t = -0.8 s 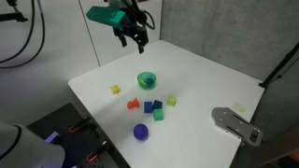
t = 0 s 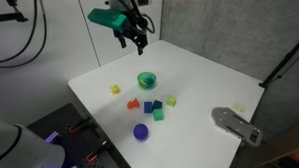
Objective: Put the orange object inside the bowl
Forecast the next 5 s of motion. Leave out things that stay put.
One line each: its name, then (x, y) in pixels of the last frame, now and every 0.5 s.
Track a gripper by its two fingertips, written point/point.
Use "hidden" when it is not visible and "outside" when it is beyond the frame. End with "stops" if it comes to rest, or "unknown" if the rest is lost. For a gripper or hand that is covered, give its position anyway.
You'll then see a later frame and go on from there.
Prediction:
orange toy: (134, 104) (134, 104) (134, 104) (134, 104) (134, 104) (134, 104) (134, 104) (134, 104) (134, 98) (135, 91) (139, 82)
gripper: (140, 55)/(125, 49) (139, 61)/(125, 54) (138, 70)/(126, 63) (136, 81)/(126, 74) (135, 95)/(127, 87) (138, 102)/(131, 94) (139, 104)/(132, 96) (138, 105)/(132, 97) (137, 104)/(133, 99) (140, 93)/(136, 89) (145, 79)/(140, 76)

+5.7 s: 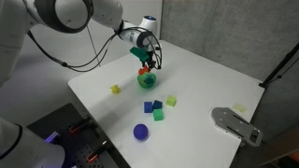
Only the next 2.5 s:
gripper: (149, 71)/(144, 67) (152, 67)/(143, 61) (152, 62)/(142, 56) (151, 59)/(140, 54) (145, 55)/(132, 50) (138, 49)/(126, 44)

